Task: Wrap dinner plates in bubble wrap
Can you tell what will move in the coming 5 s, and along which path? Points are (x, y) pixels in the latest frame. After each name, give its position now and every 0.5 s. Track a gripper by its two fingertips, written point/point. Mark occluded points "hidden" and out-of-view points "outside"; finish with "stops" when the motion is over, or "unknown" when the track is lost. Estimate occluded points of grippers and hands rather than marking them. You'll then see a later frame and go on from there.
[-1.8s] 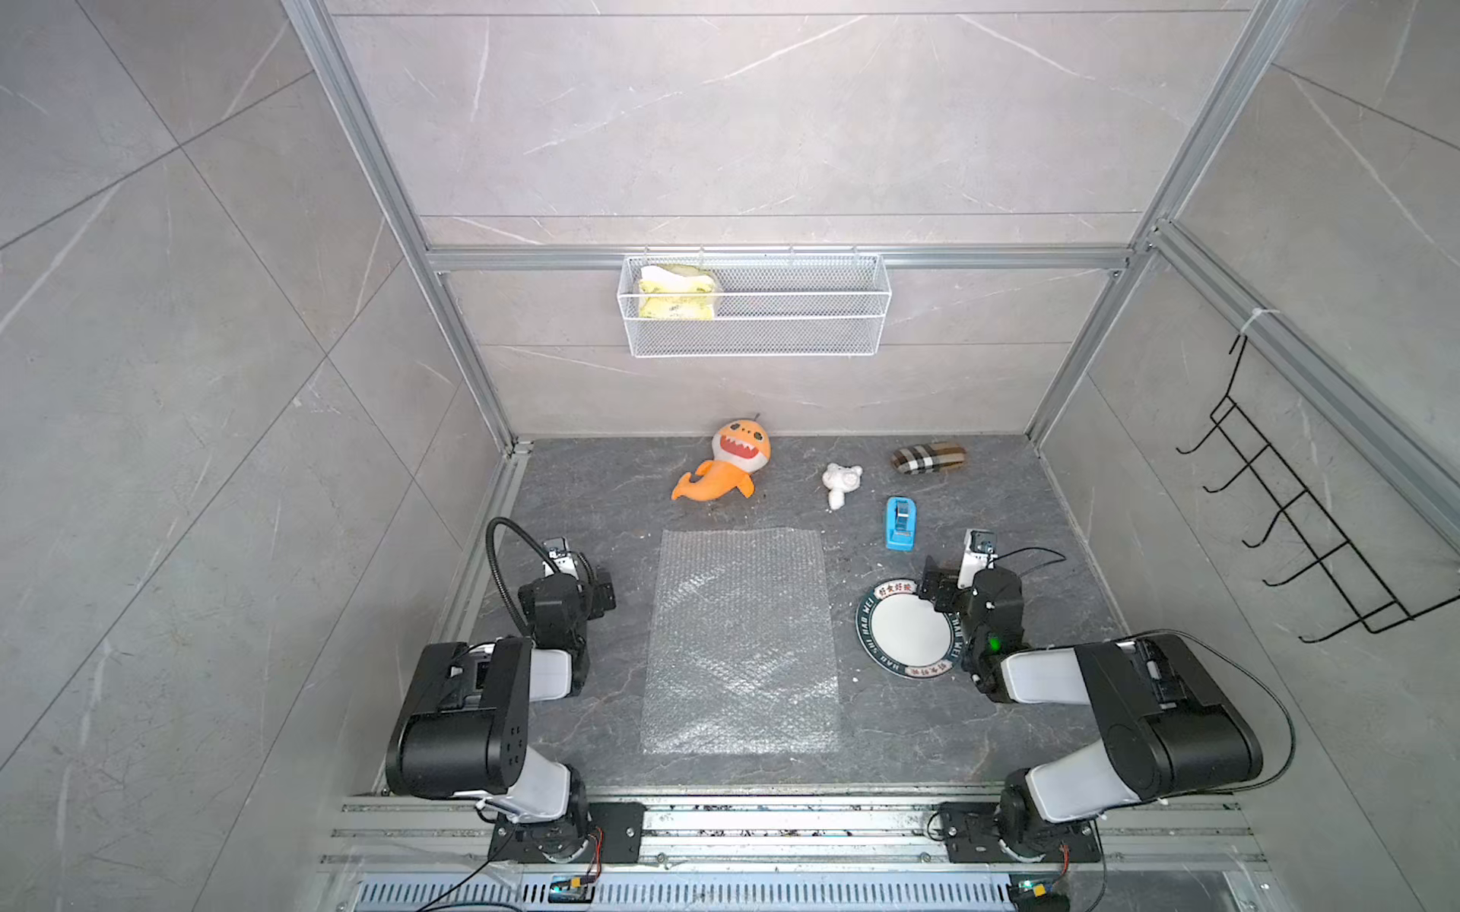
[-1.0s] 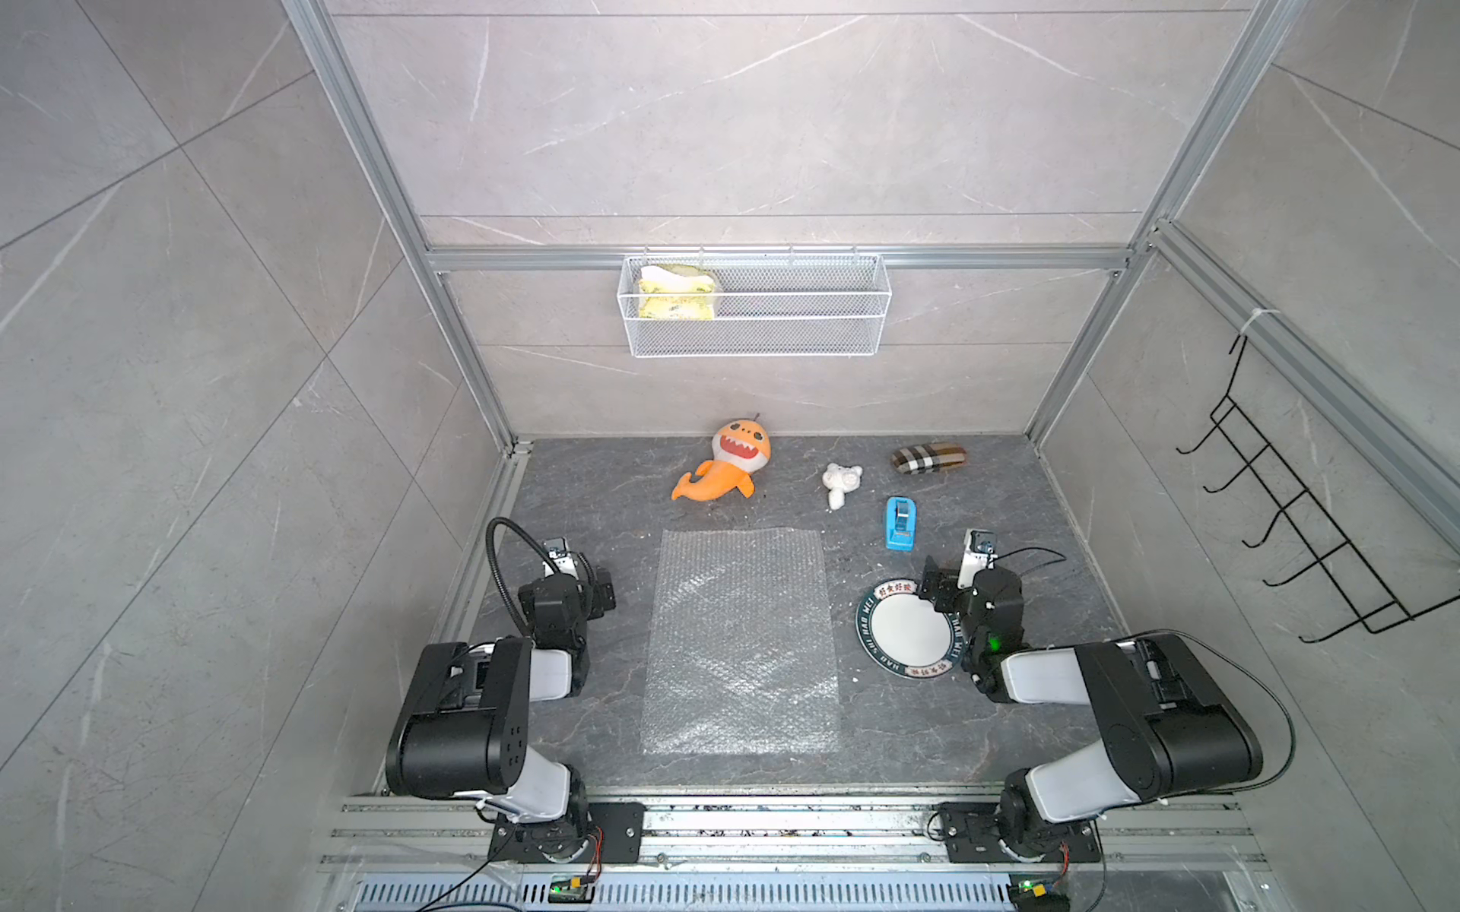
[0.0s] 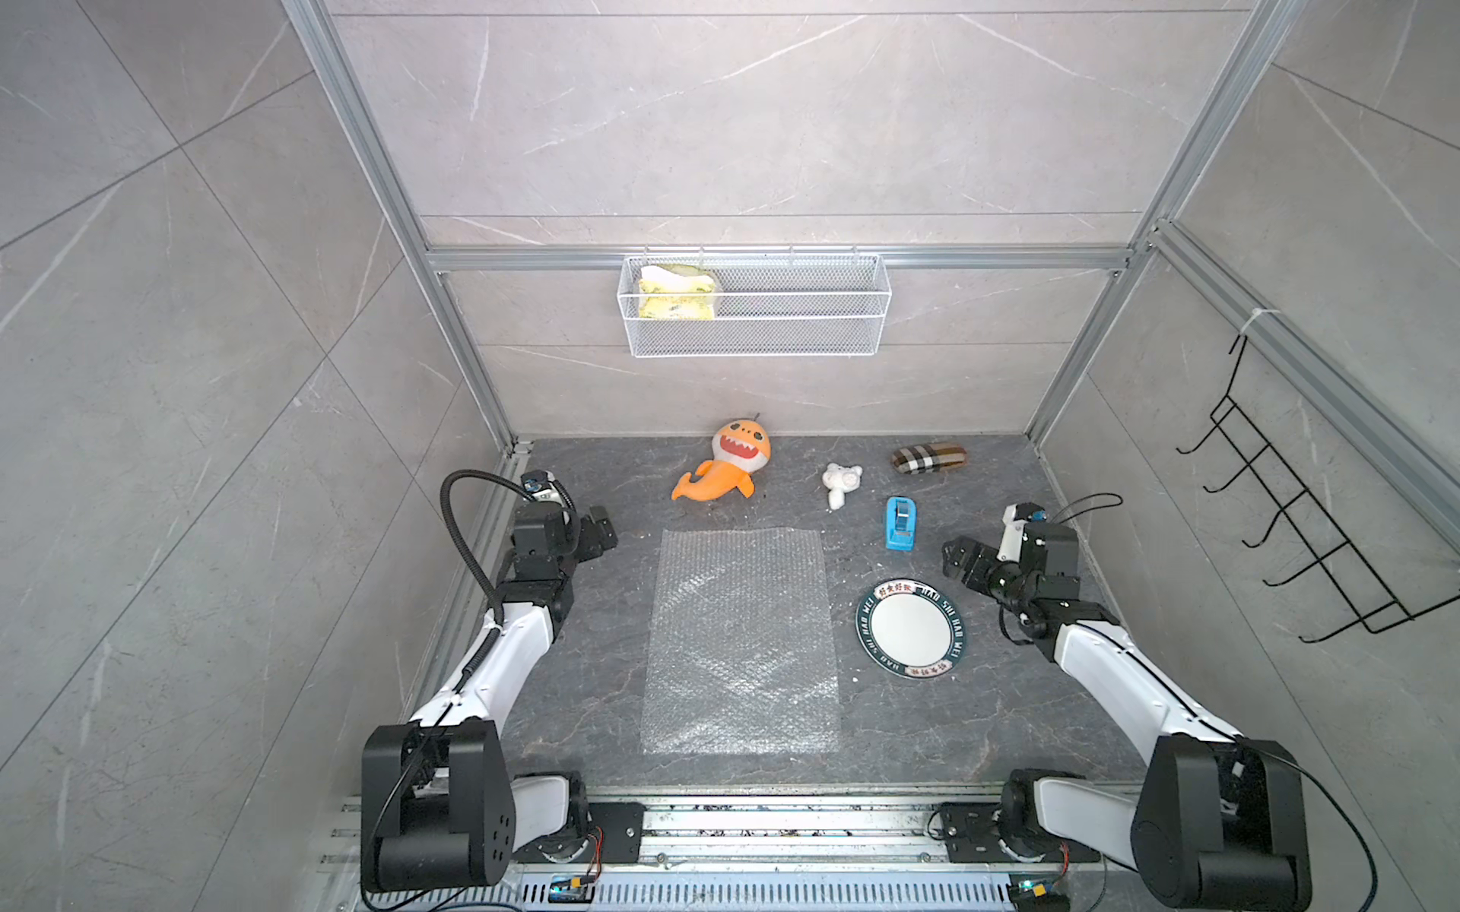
white dinner plate with green rim: (910, 627) (910, 627) (901, 622) (892, 609) (868, 598) (790, 605) (746, 626) stops
left gripper: (605, 511)/(616, 543) (657, 540)/(666, 575) (668, 552)/(678, 586) (670, 550)/(679, 586) (667, 558)/(677, 593) (648, 599)/(664, 627) (641, 633)/(657, 658) (641, 646)/(657, 668) (643, 677)/(657, 697) (649, 726)/(665, 729) (662, 708)/(676, 694)
right gripper: (942, 570)/(947, 545) (938, 627)/(942, 611) (933, 625)/(935, 613) (933, 618)/(935, 608) (917, 611)/(919, 602) (839, 603)/(841, 596) (792, 619)/(794, 611) (795, 624)/(798, 612) (802, 620)/(806, 606) stops

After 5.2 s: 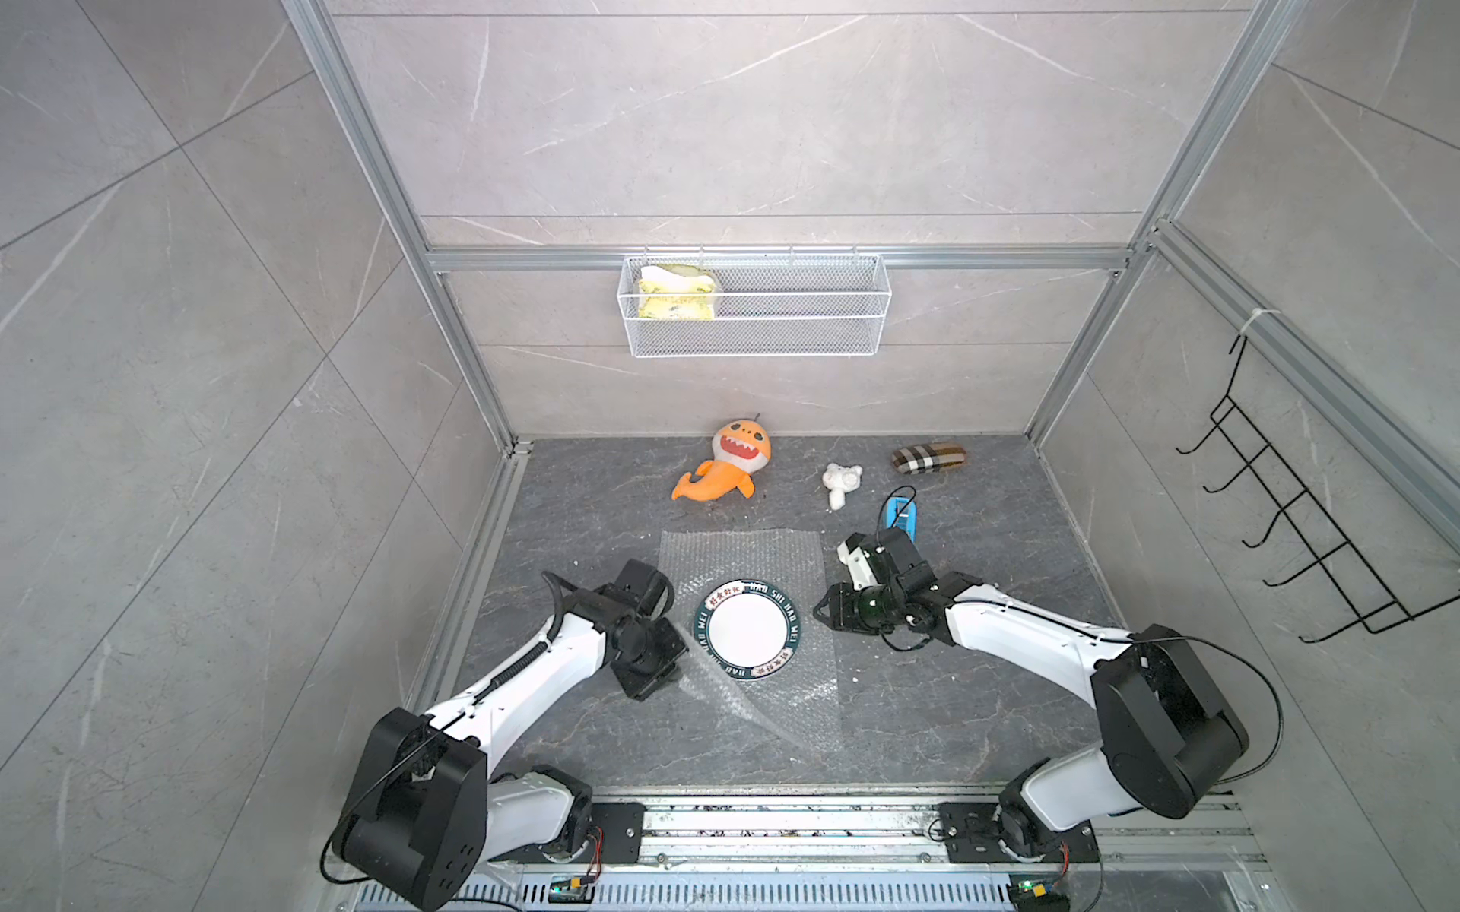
clear bubble wrap sheet: (746, 634) (746, 616) (749, 616) (751, 616) (752, 617) (752, 616) (749, 606) (746, 597) stops
left gripper: (673, 679)/(682, 673) (716, 593)/(723, 586) (730, 602)/(737, 595) (740, 611)/(747, 604) (745, 612)/(751, 606) (748, 613)/(755, 606) (747, 612)/(754, 605) (746, 611)/(753, 604) (735, 607)/(746, 590) (716, 603)/(731, 577) (706, 595)/(726, 569)
right gripper: (812, 618)/(817, 604) (828, 625)/(833, 606) (807, 683)/(803, 665) (806, 736)/(796, 718) (808, 745)/(798, 725) (806, 742)/(795, 722) (787, 692)/(777, 674) (768, 642)/(759, 625) (761, 628)/(751, 610) stops

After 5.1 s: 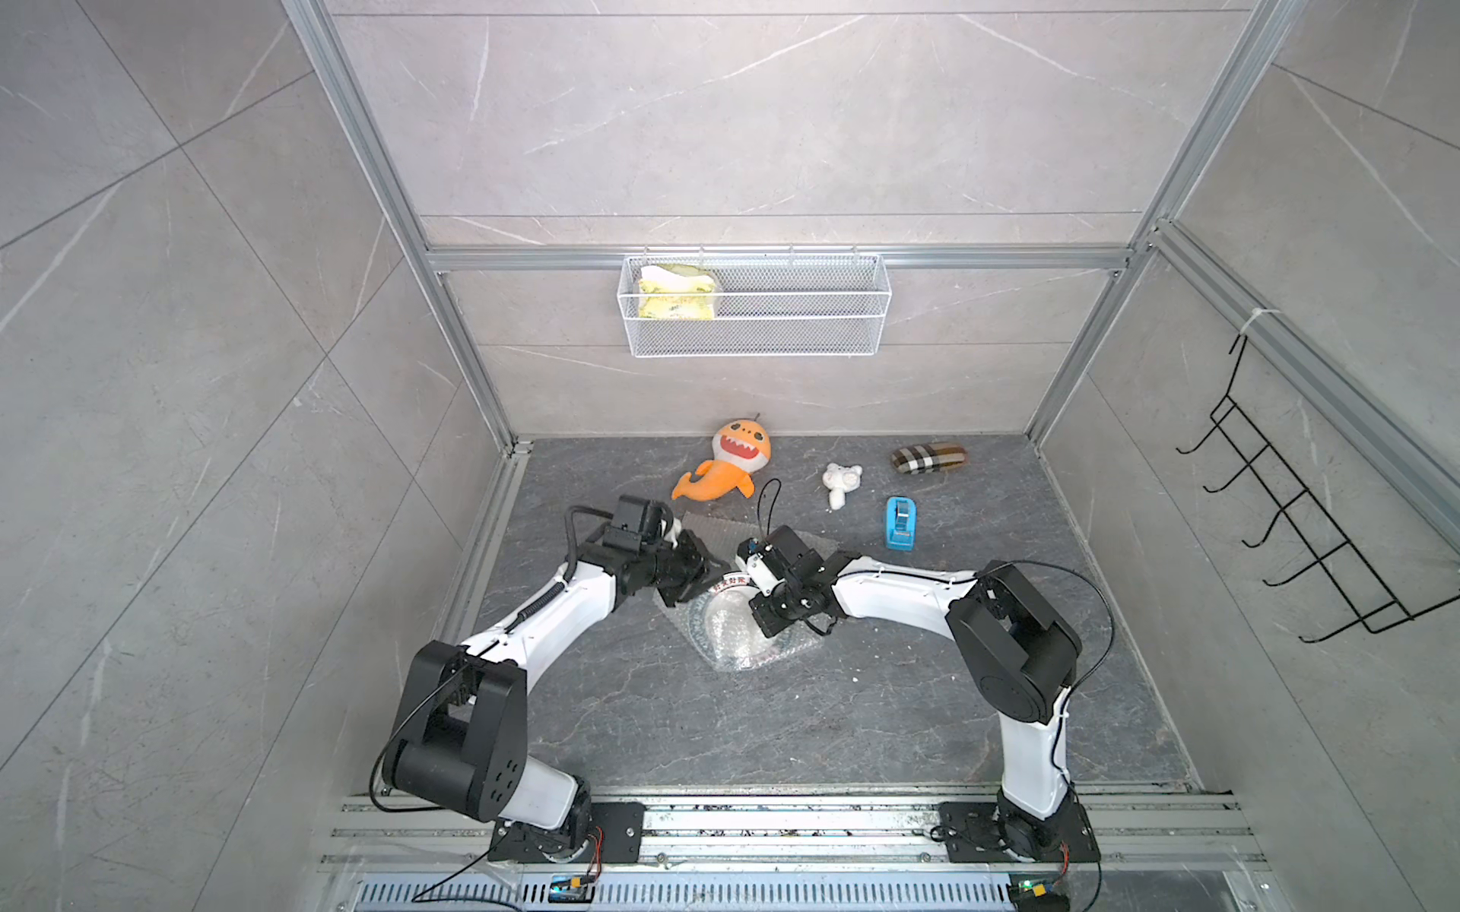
left gripper: (705, 593)/(725, 568) (709, 636)/(732, 616) (698, 648)/(713, 635) (699, 648)/(709, 638) (702, 644)/(711, 635) (712, 614)/(721, 605) (726, 622)/(733, 613) (733, 630)/(740, 622) stops
right gripper: (760, 627)/(751, 609) (755, 620)/(746, 602) (744, 616)/(735, 598) (749, 596)/(740, 579) (740, 609)/(732, 596) (739, 608)/(732, 596) (738, 604)/(732, 594) (770, 575)/(765, 564) (802, 543)/(796, 531) (789, 538)/(785, 529) (757, 554)/(753, 547)

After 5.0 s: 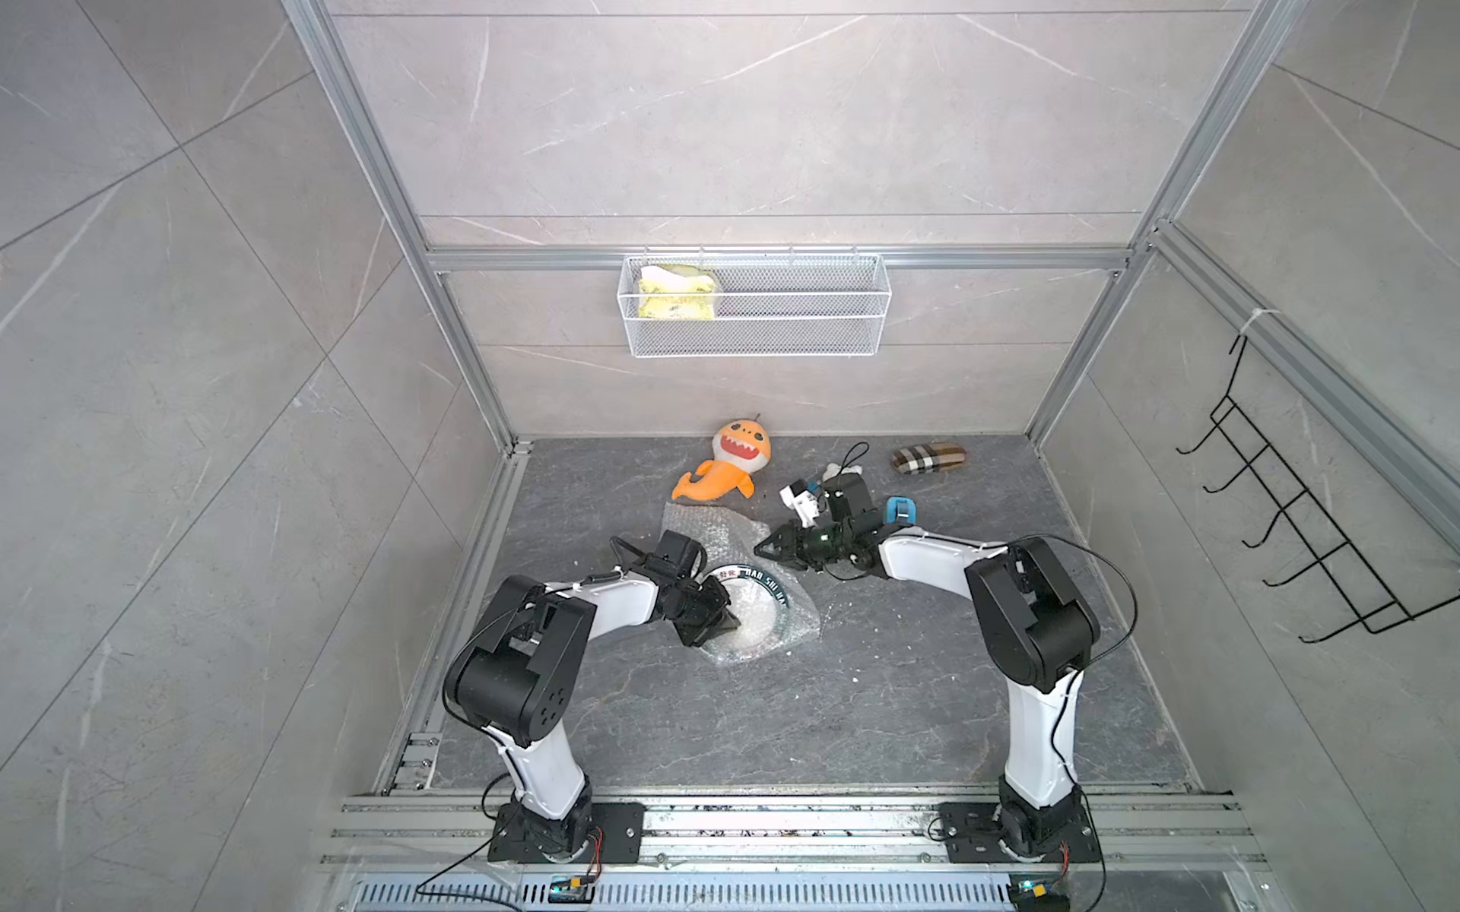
left gripper: (735, 629)/(741, 622) (732, 629)/(739, 622) (732, 630)/(739, 622) (719, 628)/(729, 614) (670, 598)/(685, 573) (646, 520)/(657, 499) (650, 522)/(662, 506) (650, 536)/(657, 529) (650, 540)/(657, 534) (700, 575)/(707, 565) (714, 592)/(721, 583)
right gripper: (757, 554)/(753, 547) (737, 602)/(732, 596) (728, 605)/(723, 601) (727, 609)/(723, 604) stops

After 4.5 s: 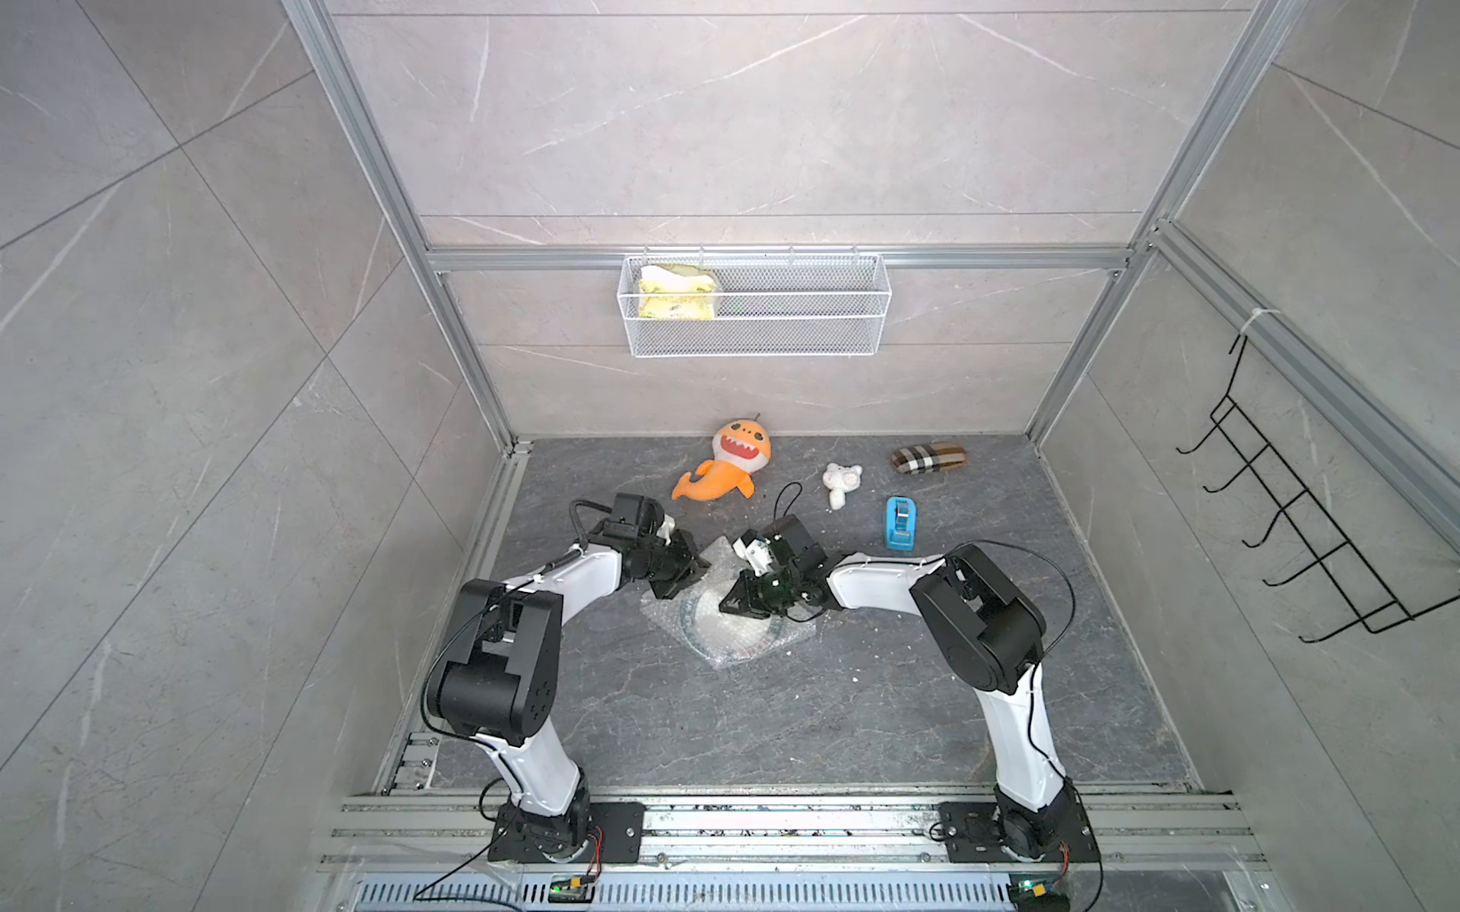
clear bubble wrap sheet: (728, 606) (731, 613) (735, 620) (737, 622) (737, 625) (739, 627) stops
left gripper: (700, 575)/(707, 565) (714, 592)/(721, 583) (728, 609)/(735, 600) (730, 606)/(737, 597) (737, 611)/(744, 604) (739, 625)/(746, 618) (741, 627)/(748, 620) (736, 623)/(744, 614) (721, 613)/(735, 597) (735, 632)/(748, 616) (746, 657)/(757, 648)
right gripper: (721, 611)/(719, 604) (722, 619)/(719, 611) (723, 627)/(719, 618) (757, 620)/(751, 609) (755, 632)/(751, 622) (755, 632)/(751, 622) (746, 584)/(739, 572) (748, 614)/(744, 605) stops

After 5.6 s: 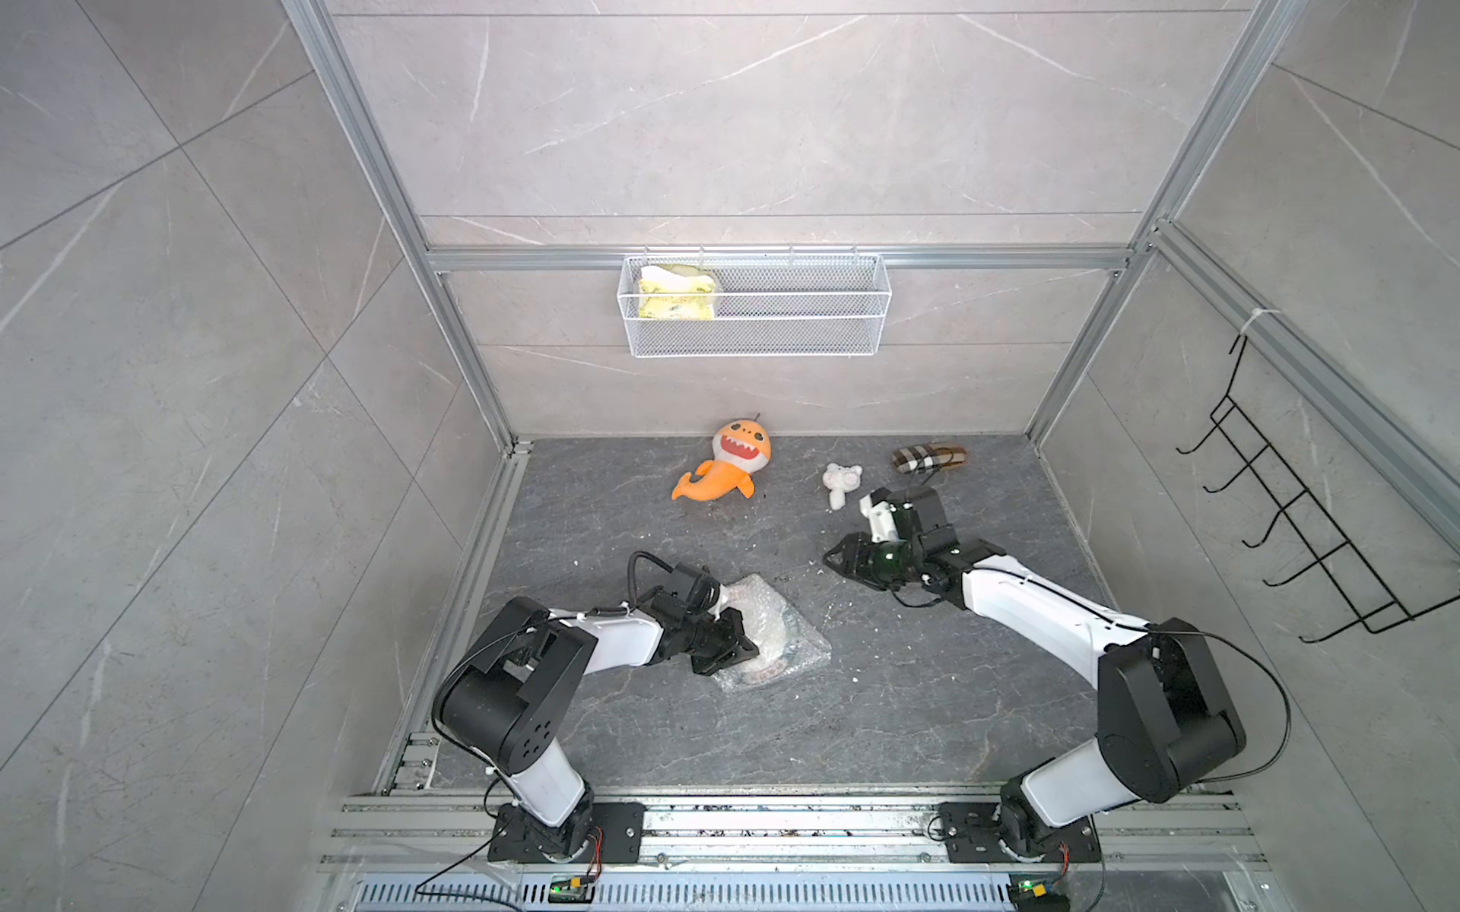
right gripper: (830, 570)/(824, 554) (903, 538)/(899, 522) (901, 534)/(898, 518) (899, 530)/(897, 514) stops

